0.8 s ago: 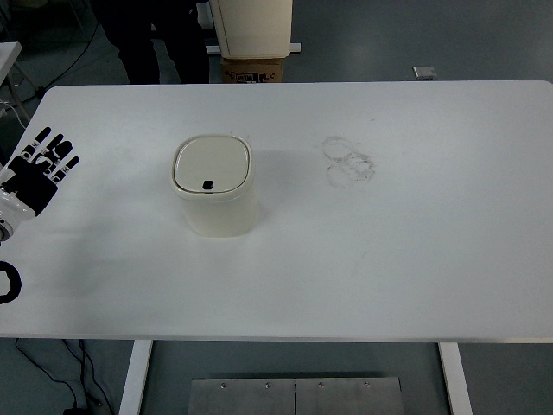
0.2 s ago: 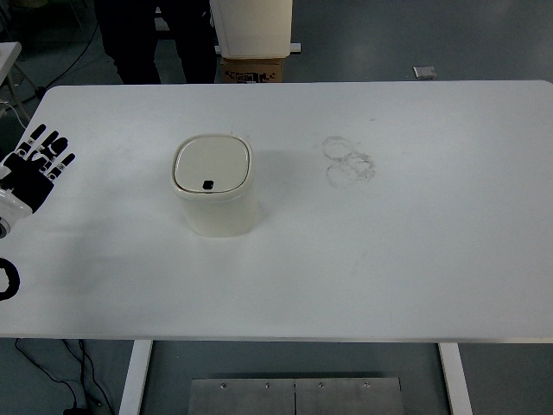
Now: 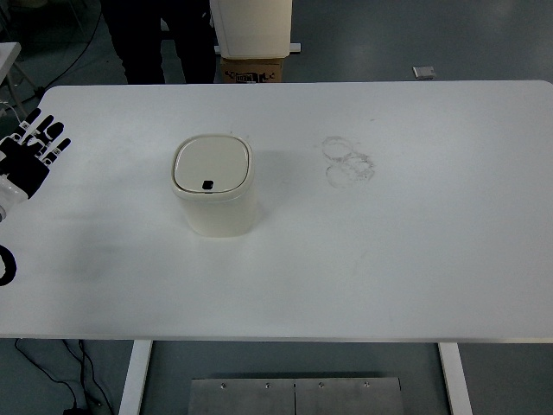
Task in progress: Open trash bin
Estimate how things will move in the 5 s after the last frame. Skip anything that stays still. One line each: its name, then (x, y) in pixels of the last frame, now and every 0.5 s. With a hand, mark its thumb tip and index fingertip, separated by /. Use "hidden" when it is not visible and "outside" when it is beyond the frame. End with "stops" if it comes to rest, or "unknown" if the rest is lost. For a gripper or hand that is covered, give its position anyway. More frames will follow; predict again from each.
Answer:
black and white robot hand: (61, 124)/(69, 140) (60, 130)/(68, 147) (55, 119)/(60, 135) (49, 99)/(45, 109) (57, 78)/(36, 60) (131, 79)/(114, 56) (181, 96)/(173, 63) (215, 129)/(208, 86) (209, 159)/(203, 114) (204, 174)/(202, 130) (199, 194)/(202, 150)

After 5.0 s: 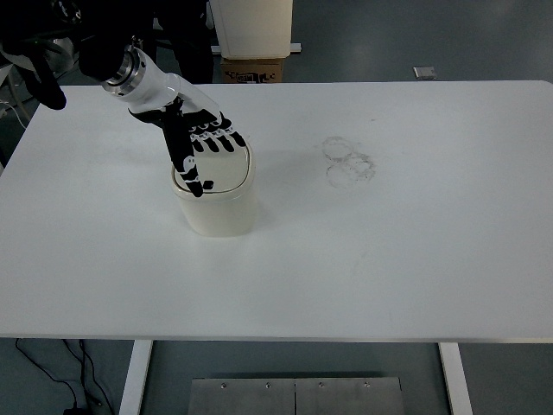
cream trash bin lid: (212, 164) (212, 164) (212, 164) (212, 164) (212, 164) (208, 126) (208, 121) stops
black and white robot hand: (199, 195)/(202, 151) (189, 211)/(192, 166) (186, 216)/(189, 173) (188, 223)/(191, 180) (187, 223)/(190, 180) (194, 178)/(192, 137) (166, 114)/(167, 75) (131, 54)/(133, 21) (82, 45)/(67, 28) (33, 77)/(31, 61) (21, 100)/(30, 118)

